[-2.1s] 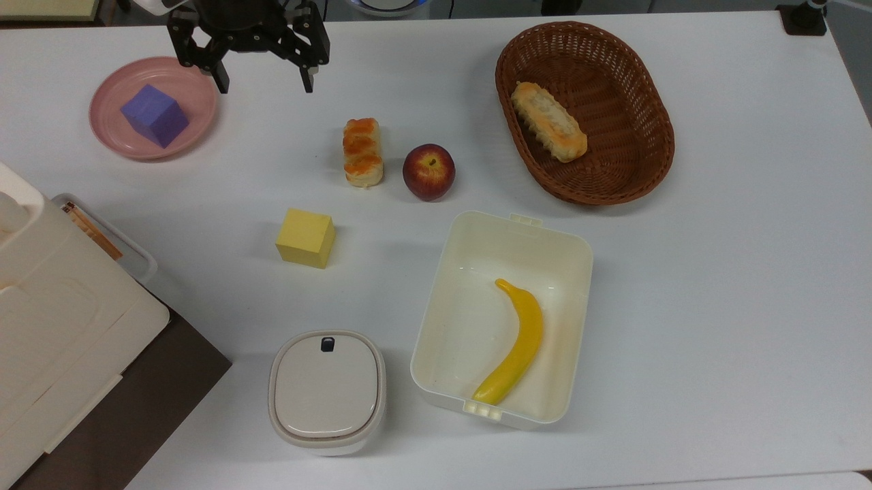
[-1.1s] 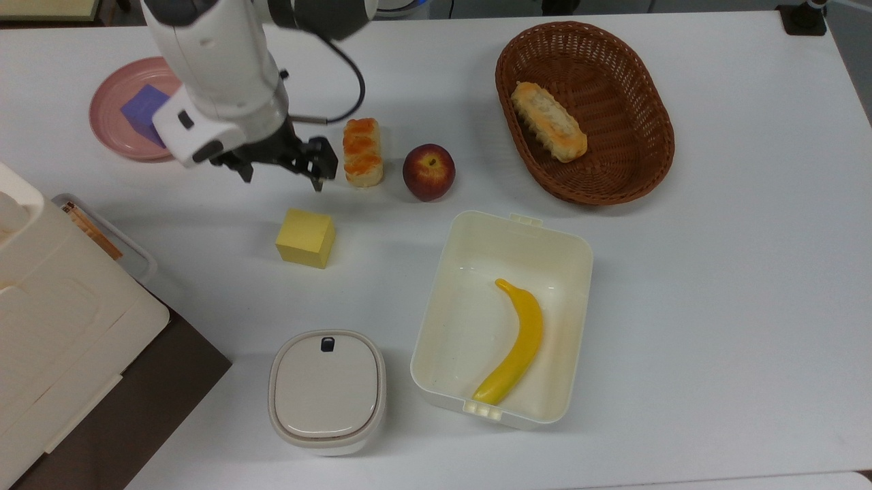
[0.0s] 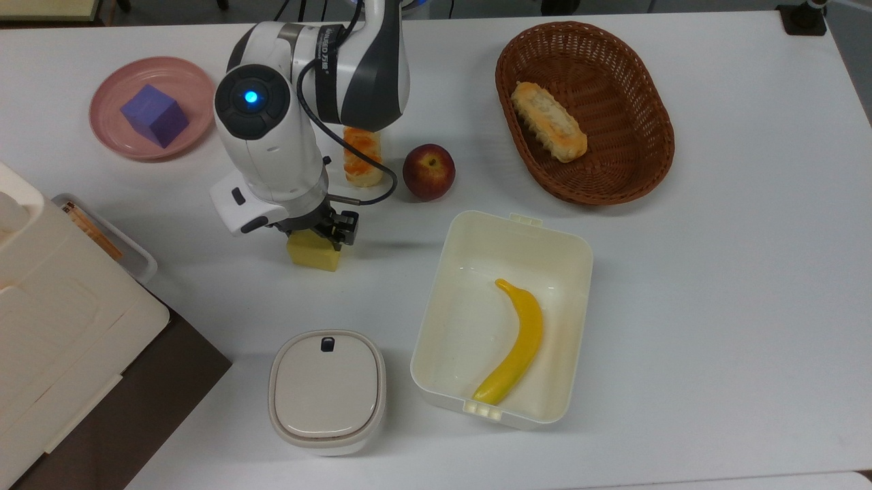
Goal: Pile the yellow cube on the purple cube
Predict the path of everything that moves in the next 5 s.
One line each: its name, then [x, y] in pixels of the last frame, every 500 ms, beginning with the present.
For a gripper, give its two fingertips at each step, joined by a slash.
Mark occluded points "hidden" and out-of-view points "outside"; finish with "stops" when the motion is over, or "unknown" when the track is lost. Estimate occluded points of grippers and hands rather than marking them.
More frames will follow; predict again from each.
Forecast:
yellow cube: [315, 244] [243, 179] [170, 116] [122, 85] [120, 91] stops
gripper: [295, 234]/[338, 244] [228, 165]/[267, 176] [132, 103]/[172, 114] [102, 76]/[141, 81] [93, 73]/[154, 77] [109, 79]/[176, 80] [150, 78]/[224, 78] [140, 74]/[214, 75] [78, 21]/[154, 32] outside/[113, 17] [49, 35]/[104, 56]

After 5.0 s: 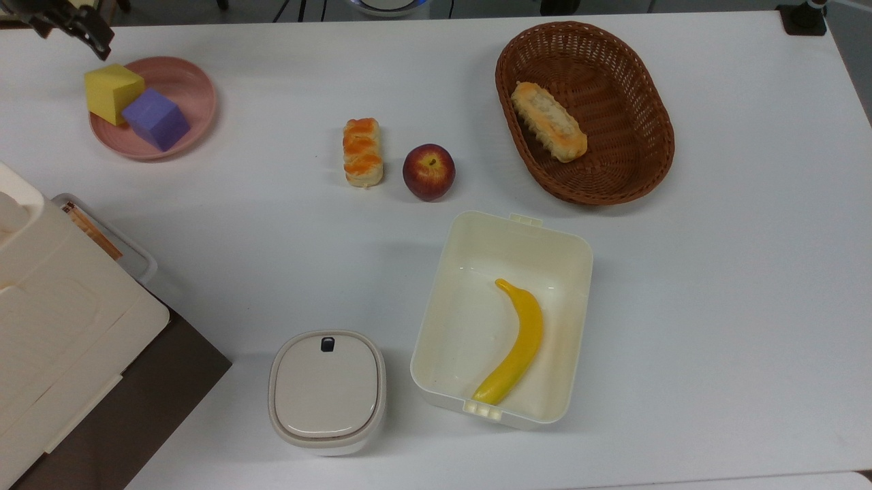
yellow cube: [114, 94] [114, 94] [115, 95] [110, 94] [105, 81] [133, 83] [160, 101] [195, 126] [256, 151] stops
gripper: [49, 33]/[104, 54] [74, 62]/[122, 82] [85, 75]/[132, 94] [91, 85]/[118, 97] [78, 63]/[106, 74] [118, 74]/[148, 82] [131, 86]/[162, 93] [114, 80]/[167, 93] [110, 82]/[165, 95] [183, 119]/[238, 129] [222, 136]/[275, 145]

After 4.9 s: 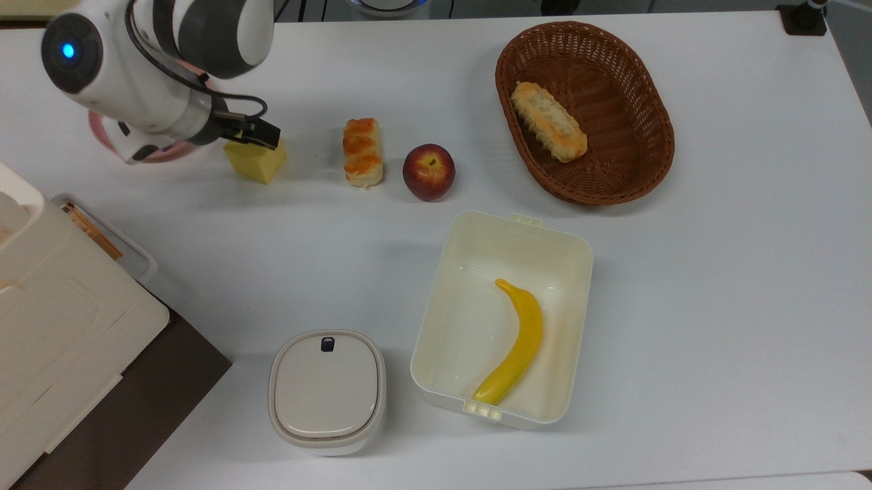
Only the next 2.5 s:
yellow cube: [256, 151] [260, 154] [220, 130] [158, 89] [137, 95] [134, 97]
gripper: [217, 132]/[271, 142] [236, 143]/[279, 151] [204, 103]/[237, 109] [135, 66]/[167, 71] [118, 85]/[148, 91] [96, 78]/[151, 89]

